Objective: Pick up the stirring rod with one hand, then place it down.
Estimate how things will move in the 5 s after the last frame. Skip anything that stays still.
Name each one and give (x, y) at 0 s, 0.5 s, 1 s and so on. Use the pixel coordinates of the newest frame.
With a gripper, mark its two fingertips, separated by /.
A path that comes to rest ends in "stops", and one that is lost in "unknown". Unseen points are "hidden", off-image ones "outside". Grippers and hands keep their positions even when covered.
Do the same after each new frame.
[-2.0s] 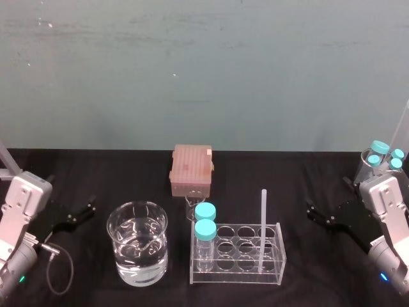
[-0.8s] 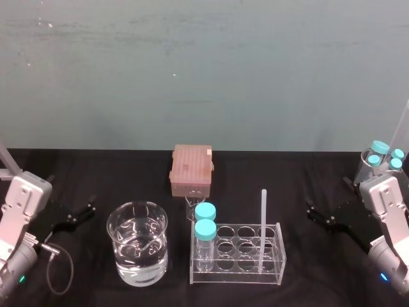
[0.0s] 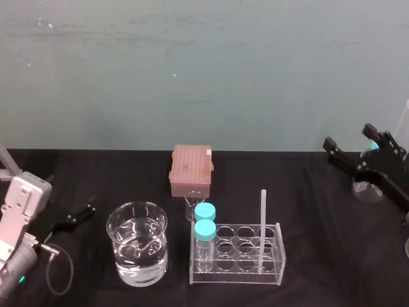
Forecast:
robot's right gripper: (326, 139)/(363, 128) (316, 154)/(340, 137) (284, 215)/(304, 188) (261, 218)/(284, 188) (245, 216)/(270, 187) (240, 222)/(265, 194) (241, 223)/(267, 196) (240, 225)/(265, 197) (241, 222)/(263, 199) (248, 216)/(258, 205) (254, 212)/(256, 210)

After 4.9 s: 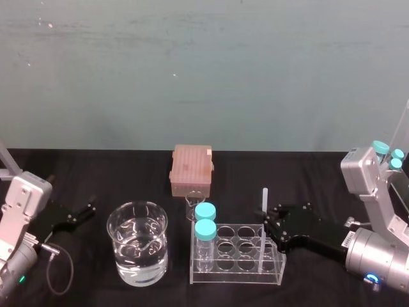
white stirring rod: (263, 230) (263, 230) (268, 216) (281, 189) (282, 166) (281, 144) (279, 142) (280, 138) stops
robot's right gripper: (254, 212)/(256, 210) (254, 212)/(257, 209) (261, 196)/(263, 194) (275, 168)/(277, 166) (282, 139)/(284, 137) (277, 122)/(280, 120) (274, 120)/(277, 119) (275, 116)/(278, 114) stops

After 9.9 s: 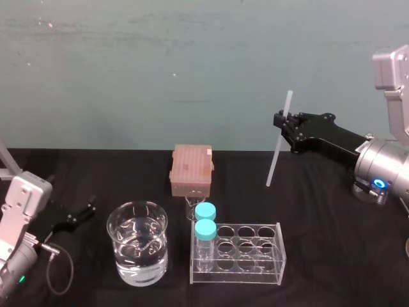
white stirring rod: (280, 138) (283, 144) (284, 160) (284, 183) (288, 194) (281, 200) (276, 205) (272, 211) (272, 219) (274, 223) (273, 225)
robot's right gripper: (275, 116)/(278, 115) (276, 112)/(279, 110) (280, 137)/(283, 135) (278, 161)/(280, 158) (281, 172)/(283, 170) (274, 180)/(276, 177) (270, 181)/(273, 178) (264, 192)/(266, 189) (264, 201)/(266, 199) (265, 204)/(268, 202) (265, 206)/(267, 203)

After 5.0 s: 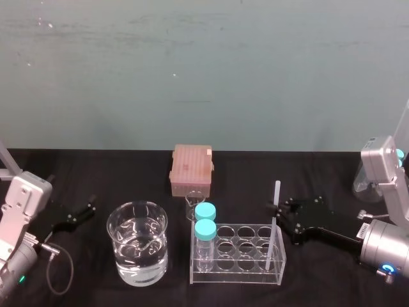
white stirring rod: (273, 225) (273, 227) (272, 231) (268, 232) (264, 233) stops
robot's right gripper: (265, 206)/(267, 203) (264, 208)/(267, 206) (264, 211)/(266, 209) (265, 212)/(267, 210) (257, 216)/(269, 203) (252, 222)/(274, 198) (260, 155)/(287, 132) (293, 87)/(329, 78) (289, 137)/(323, 132) (286, 154)/(319, 150) (286, 151)/(320, 147)

